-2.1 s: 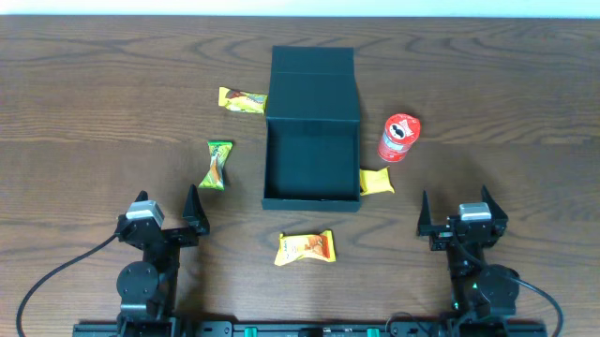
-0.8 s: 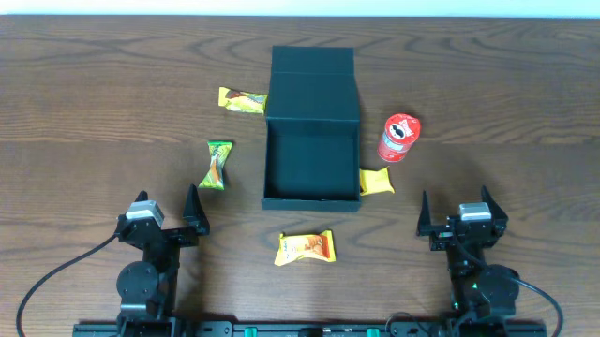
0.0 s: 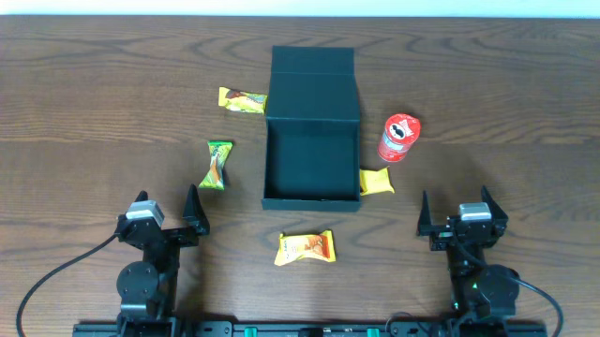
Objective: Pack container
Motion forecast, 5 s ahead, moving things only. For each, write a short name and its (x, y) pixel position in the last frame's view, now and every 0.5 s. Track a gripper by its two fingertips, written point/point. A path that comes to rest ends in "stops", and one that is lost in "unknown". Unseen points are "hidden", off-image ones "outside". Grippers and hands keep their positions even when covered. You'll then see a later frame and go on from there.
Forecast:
red Pringles can: (398, 138) (398, 138) (398, 138) (398, 138) (398, 138) (398, 138) (399, 138) (399, 139) (389, 139) (365, 128) (339, 116)
left gripper: (142, 192)/(193, 185) (142, 192)/(193, 185) (124, 188)/(177, 179) (106, 138)/(167, 129) (125, 72)/(192, 70) (159, 113)/(217, 113) (164, 123)/(217, 123) (169, 130)/(219, 130) stops
right gripper: (425, 191)/(484, 185) (425, 190)/(484, 185) (447, 181)/(512, 183) (465, 131)/(535, 137) (446, 77)/(512, 77) (411, 120)/(466, 127) (397, 118)/(443, 135) (388, 123)/(423, 140) (381, 120)/(413, 137) (364, 108)/(389, 129) (344, 96)/(363, 121)

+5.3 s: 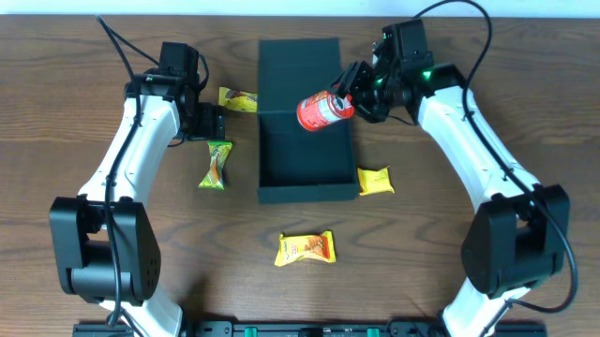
red Pringles can: (325, 110) (306, 120) (294, 133) (295, 135) (300, 136) (305, 137) hidden (319, 134) (325, 130) stops
right gripper: (334, 90)/(349, 116) (318, 98)/(332, 125) (303, 110)/(320, 135) (302, 107)/(325, 133) (294, 119)/(315, 137) (284, 136)/(299, 143) (280, 152)/(293, 152) (284, 152)/(295, 148) (283, 141)/(295, 137) (280, 119)/(292, 114) (330, 107)/(341, 104)

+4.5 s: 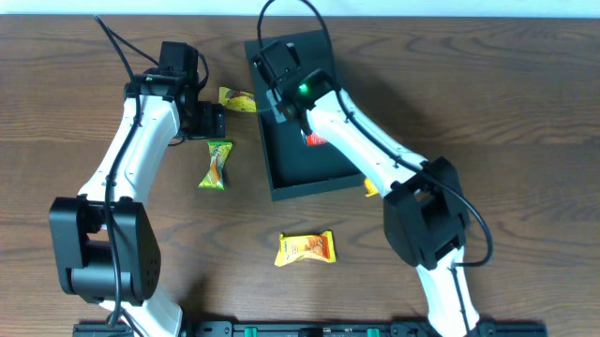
dark green box with open lid: (304, 116) (304, 116) (304, 116) (311, 115) (322, 113) (328, 112) (327, 111) (317, 109) stops
red Pringles can: (326, 128) (326, 128) (326, 128) (333, 127) (344, 126) (349, 125) (349, 124) (338, 124) stops
small plain yellow packet: (381, 181) (381, 181) (381, 181) (385, 180) (393, 180) stops
left gripper: (170, 128)/(220, 126) (170, 128)/(220, 126) (170, 128)/(220, 126) (170, 128)/(220, 126) (170, 128)/(220, 126) (170, 127)/(221, 125) (171, 126)/(221, 124) (171, 126)/(221, 124) (180, 117)/(229, 120) (203, 116)/(244, 99) (214, 116)/(242, 90)
right gripper: (280, 119)/(292, 114) (330, 107)/(341, 104) (329, 115)/(341, 113) (334, 115)/(346, 113) (341, 115)/(353, 113) (352, 103)/(364, 101) (366, 122)/(379, 122) (362, 140)/(375, 143) (374, 62)/(412, 64) (380, 38)/(431, 39) (379, 39)/(433, 38)

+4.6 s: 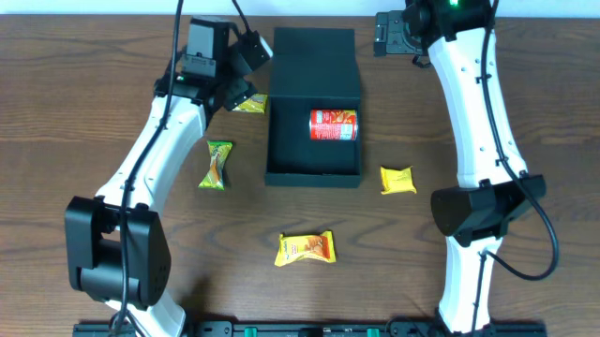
yellow snack packet with brown picture: (243, 100) (243, 100) (243, 100) (243, 100) (244, 100) (245, 100) (244, 95) (243, 85) (240, 69) (238, 56) hidden
left gripper: (208, 117)/(247, 94) (216, 116)/(241, 89) (224, 115)/(234, 85) (230, 114)/(229, 81) (233, 113)/(232, 85) (236, 111)/(234, 90) (239, 105)/(234, 89) (244, 92)/(232, 84) (246, 77)/(231, 75) (269, 84)/(252, 81) (303, 112)/(287, 107)
right gripper: (381, 37)/(433, 37) (379, 39)/(432, 38) (377, 40)/(432, 39) (376, 41)/(431, 40) (376, 42)/(431, 41) (376, 42)/(431, 41) (376, 43)/(431, 42) (376, 44)/(431, 43) (376, 46)/(431, 46) (374, 51)/(431, 50) (373, 56)/(429, 54)

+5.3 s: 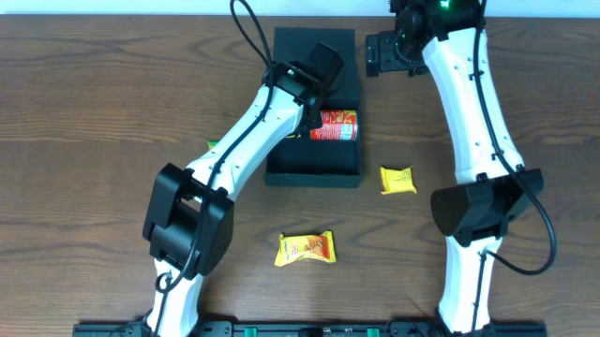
yellow snack packet with brown picture: (296, 120) (297, 128) (298, 135) stops
green snack packet: (217, 165) (217, 165) (217, 165) (217, 165) (217, 165) (217, 165) (217, 165) (217, 165) (220, 162) (236, 146) (253, 130)
left gripper: (306, 122)/(290, 116) (309, 125)/(289, 118) (306, 129)/(280, 121) (278, 136)/(238, 125) (251, 152)/(204, 143) (237, 166)/(192, 165) (237, 163)/(198, 163) (230, 163)/(204, 163) (228, 160)/(212, 160) (245, 146)/(229, 144) (261, 132)/(246, 129)
right gripper: (372, 58)/(428, 56) (373, 58)/(429, 56) (374, 58)/(430, 56) (378, 60)/(434, 58) (380, 63)/(436, 61) (380, 66)/(436, 65) (380, 67)/(436, 66) (380, 67)/(436, 66) (380, 67)/(436, 65) (379, 64)/(436, 63) (379, 62)/(435, 60)

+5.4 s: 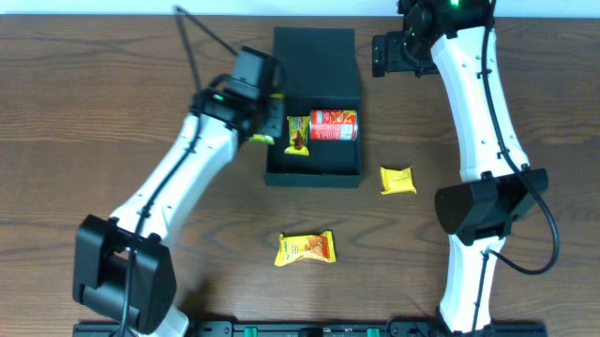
green snack packet: (266, 118) (279, 142) (281, 151) stops
left gripper: (275, 121)/(260, 116) (290, 131)/(266, 124) (293, 124)/(251, 113) (236, 113)/(178, 113) (195, 111)/(132, 119) (188, 112)/(124, 117) (184, 112)/(120, 116) stops
right gripper: (379, 60)/(435, 58) (381, 61)/(437, 59) (387, 71)/(446, 69) (351, 92)/(409, 85) (313, 114)/(362, 105) (293, 136)/(332, 128) (284, 152)/(313, 143) (286, 156)/(308, 147) (283, 158)/(301, 151) stops

